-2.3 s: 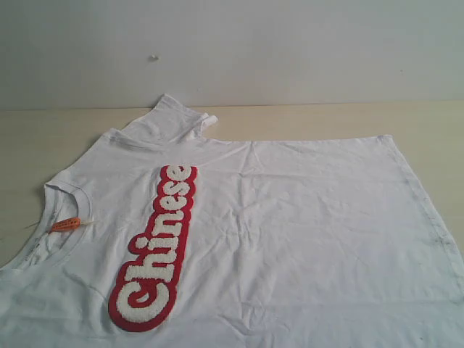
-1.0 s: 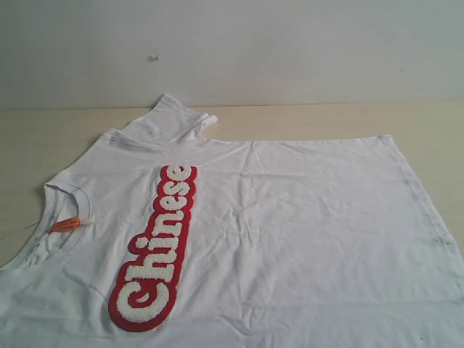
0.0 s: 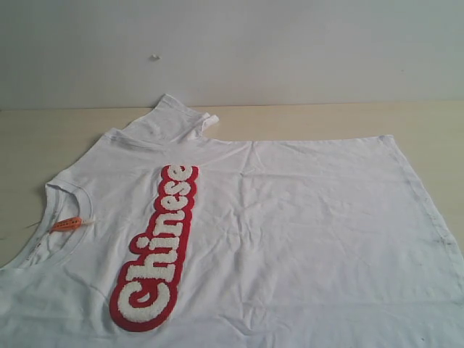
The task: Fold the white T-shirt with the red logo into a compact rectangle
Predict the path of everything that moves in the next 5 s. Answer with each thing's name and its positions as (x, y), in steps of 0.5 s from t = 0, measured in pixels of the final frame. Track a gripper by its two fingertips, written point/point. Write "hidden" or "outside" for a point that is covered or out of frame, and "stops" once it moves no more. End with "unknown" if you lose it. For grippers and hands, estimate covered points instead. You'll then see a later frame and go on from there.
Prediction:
robot's left gripper: outside outside outside (60, 6)/(60, 6) (47, 66)/(48, 66) (69, 105)/(69, 105) (87, 136)/(87, 136) (112, 141)/(112, 142) (31, 26)/(31, 26) (66, 26)/(67, 26) (93, 50)/(93, 50)
robot's right gripper: outside outside outside (374, 121)/(374, 121) (363, 139)/(363, 139) (362, 137)/(362, 137) (351, 164)/(351, 164) (349, 166)/(349, 165) (340, 166)/(340, 166) (340, 164)/(340, 164) (345, 157)/(345, 157)

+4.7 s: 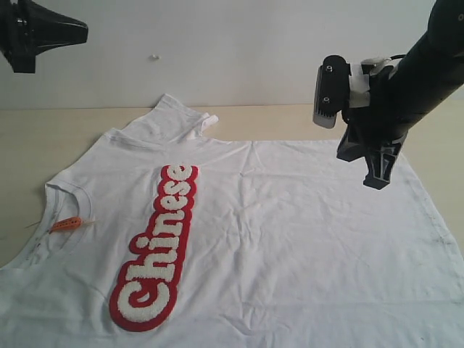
robot's left gripper: (89, 31)/(89, 32) (91, 90)/(91, 91) (78, 158)/(78, 158) (56, 105)/(80, 151) (53, 98)/(84, 158) (61, 93)/(95, 151) (34, 104)/(70, 166) (25, 183)/(26, 185) (33, 182)/(33, 183) (35, 180)/(35, 180) (51, 180)/(51, 181)
robot's right gripper: (341, 158)/(341, 157) (352, 157)/(352, 156) (359, 162)/(359, 162) (347, 164)/(347, 164) (343, 163)/(343, 163) (342, 163)/(342, 162) (342, 163)/(342, 162) (342, 163)/(342, 162) (342, 163)/(342, 162) (328, 162)/(329, 162) (301, 143)/(301, 143)

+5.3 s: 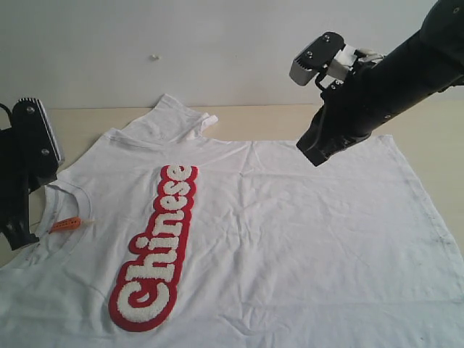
robot's left gripper: (52, 179)/(52, 180) (36, 208)/(36, 209) (44, 168)/(46, 219) (66, 193)/(66, 221) (75, 176)/(72, 220) (71, 163)/(81, 223) (71, 198)/(48, 260) (62, 203)/(34, 263) (71, 198)/(45, 257) (84, 197)/(61, 255) (90, 201)/(66, 257)
robot's right gripper: (301, 150)/(301, 149) (341, 176)/(342, 176) (360, 188)/(359, 174) (364, 202)/(355, 155) (365, 207)/(355, 145) (351, 195)/(356, 134) (388, 241)/(378, 182) (395, 248)/(387, 192) (395, 255)/(368, 199) (428, 250)/(403, 200) (418, 253)/(397, 207)

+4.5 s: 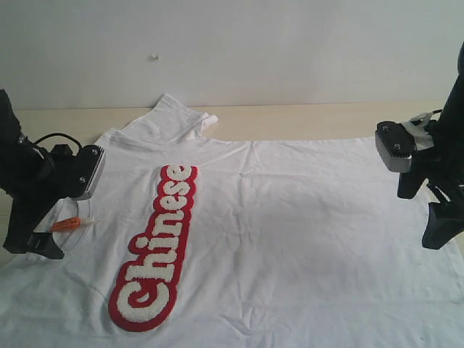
robot's left gripper: (84, 197)/(61, 255) (90, 201)/(66, 257) (88, 205)/(64, 260) (87, 208)/(64, 262) (87, 208)/(64, 262) (87, 208)/(64, 262) (87, 208)/(65, 262) (87, 208)/(65, 262) (86, 208)/(64, 262) (85, 210)/(63, 261) (72, 236)/(71, 238)
robot's right gripper: (428, 250)/(403, 200) (418, 253)/(397, 207) (403, 239)/(389, 193) (397, 242)/(389, 198) (422, 247)/(401, 201) (414, 240)/(400, 194) (421, 241)/(405, 184) (407, 258)/(388, 203) (421, 264)/(398, 209) (419, 265)/(398, 211) (407, 245)/(402, 230)

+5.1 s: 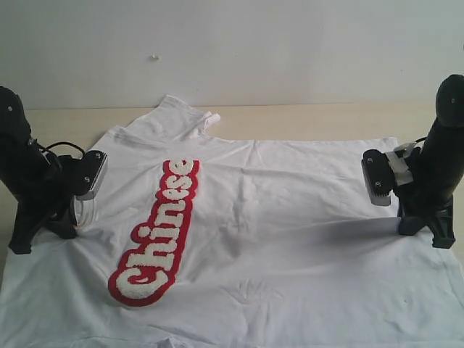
white T-shirt with red logo: (234, 235) (221, 213) (200, 178) (205, 161) (204, 148) (197, 169) (201, 143) (199, 144) (189, 186) (184, 210) (188, 207)
robot's left gripper: (72, 235)/(71, 237) (63, 180)/(63, 183) (6, 104)/(6, 106) outside outside outside outside outside outside (41, 155)/(42, 157) (60, 153)/(61, 155)
robot's right gripper: (405, 238)/(403, 231) (415, 184)/(415, 183) (439, 117)/(439, 116) outside outside outside outside outside (437, 76)/(437, 75) (381, 141)/(381, 140) (369, 130)/(369, 129)

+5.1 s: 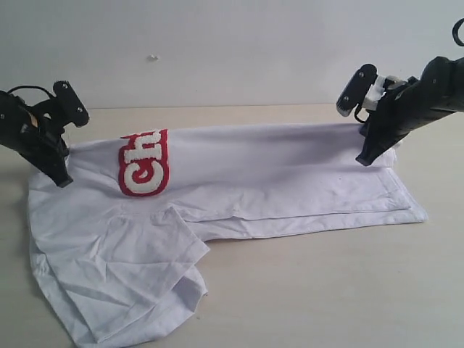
white T-shirt with red logo: (188, 207) (181, 214) (187, 212) (175, 213) (173, 213) (173, 212) (175, 211) (175, 211) (192, 196) (208, 181) (211, 177)
robot's left gripper: (61, 153)/(62, 155) (48, 149)/(70, 171) (50, 132)/(79, 155) (36, 150)/(58, 166) (33, 147)/(61, 168) outside/(7, 147) (12, 234)/(50, 215) (40, 300)/(79, 268) (80, 277)/(88, 268) (102, 185)/(103, 182) (87, 190)/(92, 141)
robot's right gripper: (368, 134)/(369, 132) (359, 144)/(379, 115) (358, 148)/(380, 120) (363, 153)/(363, 153) (351, 168)/(351, 167) (358, 169)/(358, 169) (364, 124)/(364, 124) (366, 119)/(366, 119) (361, 118)/(362, 118) stops

